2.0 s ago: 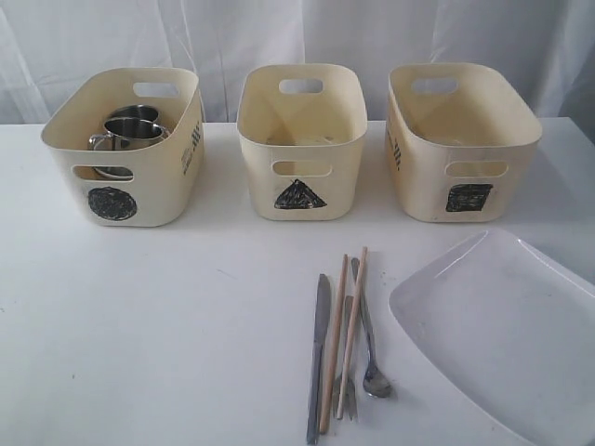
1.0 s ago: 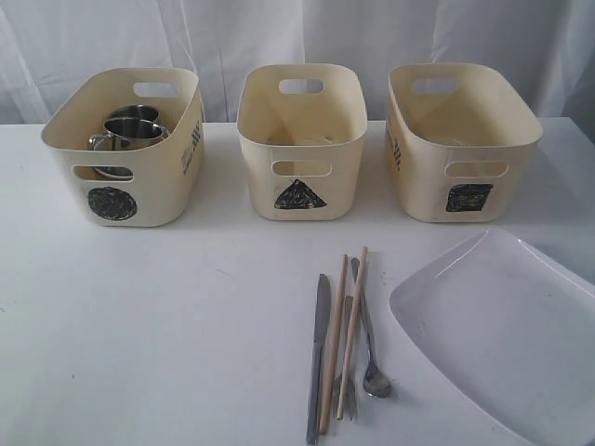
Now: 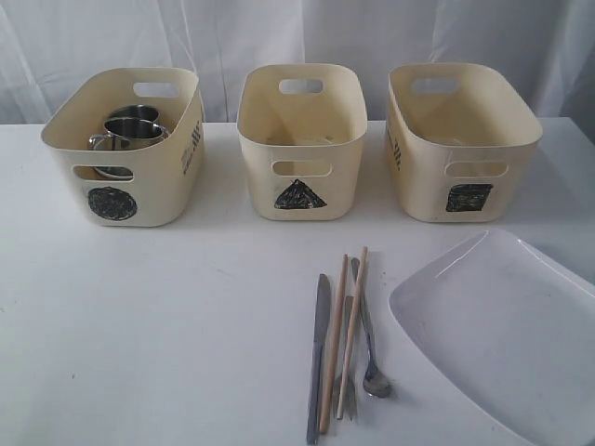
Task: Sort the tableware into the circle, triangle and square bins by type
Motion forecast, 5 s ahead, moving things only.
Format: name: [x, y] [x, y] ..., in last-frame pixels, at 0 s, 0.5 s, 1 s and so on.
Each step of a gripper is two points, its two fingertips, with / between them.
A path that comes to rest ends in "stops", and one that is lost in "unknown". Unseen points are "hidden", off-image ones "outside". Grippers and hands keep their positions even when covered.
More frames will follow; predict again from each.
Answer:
robot's right gripper: outside outside outside outside [576, 242]/[585, 241] [433, 278]/[466, 278] [325, 345]/[357, 337] [340, 331]/[370, 323] [379, 336]/[412, 332] [340, 341]/[372, 345] [325, 335]/[357, 340]

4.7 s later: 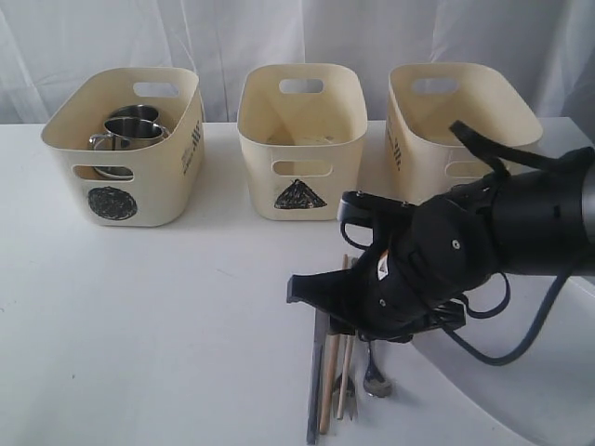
wooden chopstick: [352, 333] [352, 333] [352, 333] [352, 333] [351, 333] [346, 330] [333, 274] [311, 164] [303, 72] [304, 63] [299, 74]
robot's right gripper: [326, 327]/[358, 331] [326, 340]/[358, 346] [326, 343]/[358, 349] [329, 353]/[359, 358] [328, 353]/[356, 357] [339, 356]/[346, 357] [330, 311]/[337, 312] [305, 192]/[312, 191] [303, 74]/[310, 73] [292, 62]/[298, 61] [293, 88]/[298, 87]

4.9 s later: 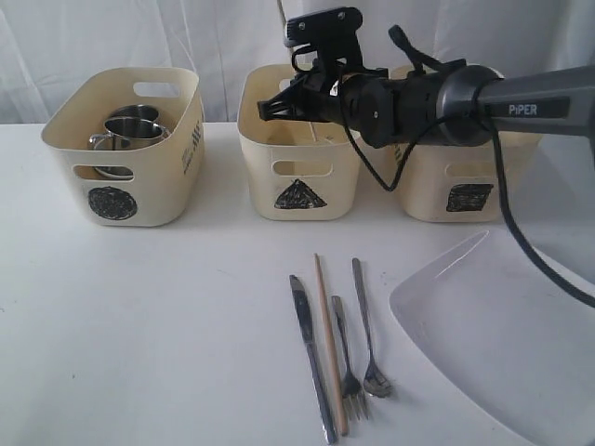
wooden chopstick: [298, 74] [300, 74] [296, 169] stops
metal spoon: [368, 330] [368, 330] [368, 330] [368, 330] [368, 330] [368, 330] [368, 330] [368, 330] [368, 330] [364, 302] [349, 242]
robot's right gripper: [293, 88]/[298, 86] [294, 88]/[300, 86] [302, 74]/[317, 71] [344, 195]/[359, 195] [356, 328]/[374, 327] [347, 335]/[377, 333] [353, 323]/[382, 324] [352, 342]/[381, 343] [353, 348]/[382, 349] [364, 349]/[368, 349] [341, 248]/[345, 248]

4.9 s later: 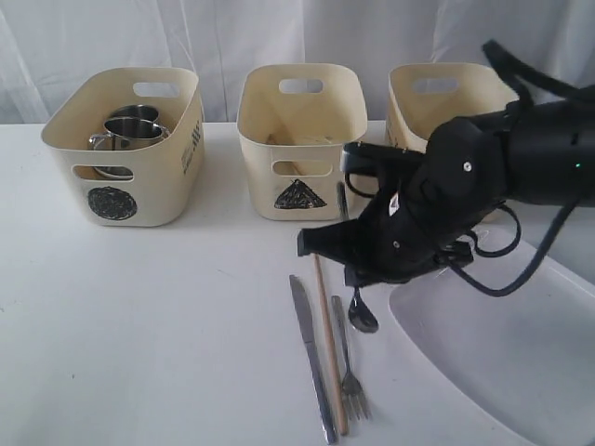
metal spoon: [353, 259] [321, 129] [300, 53] [313, 57] [307, 98] [297, 163] stops
robot's right gripper: [347, 277]/[352, 277] [314, 148]/[318, 148] [294, 70]/[298, 69] [309, 82]/[312, 81] [303, 104]/[319, 102] [308, 104]/[335, 103] [337, 281]/[369, 279] [318, 330]/[351, 327] [321, 352]/[354, 348] [332, 345]/[359, 342] [338, 358]/[364, 355]

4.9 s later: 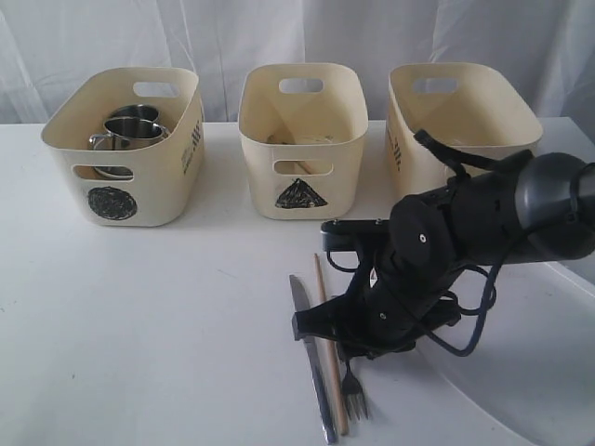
wooden chopstick: [303, 166] [303, 166] [303, 166] [303, 166] [303, 166] [303, 166] [303, 166] [303, 166] [303, 166] [303, 166] [315, 155]
metal fork: [348, 359] [348, 359] [348, 358] [347, 345] [333, 284] [323, 223] [319, 161] [315, 99] [312, 90] [310, 161] [320, 160]
metal spoon: [297, 163] [297, 163] [297, 163] [297, 163] [297, 163] [297, 163] [297, 163] [297, 163] [297, 163] [297, 163] [315, 153]
cream bin with triangle mark: [303, 141] [303, 141] [303, 141] [303, 141] [303, 141] [303, 141] [303, 141] [303, 141] [303, 141] [303, 141] [315, 133]
robot's right gripper: [337, 353]/[363, 351] [335, 357]/[361, 355] [335, 357]/[351, 356] [341, 355]/[346, 354] [333, 306]/[338, 306] [299, 191]/[304, 191] [316, 102]/[321, 102] [308, 61]/[312, 60] [302, 81]/[305, 81] [291, 95]/[316, 93] [326, 170]/[355, 167]

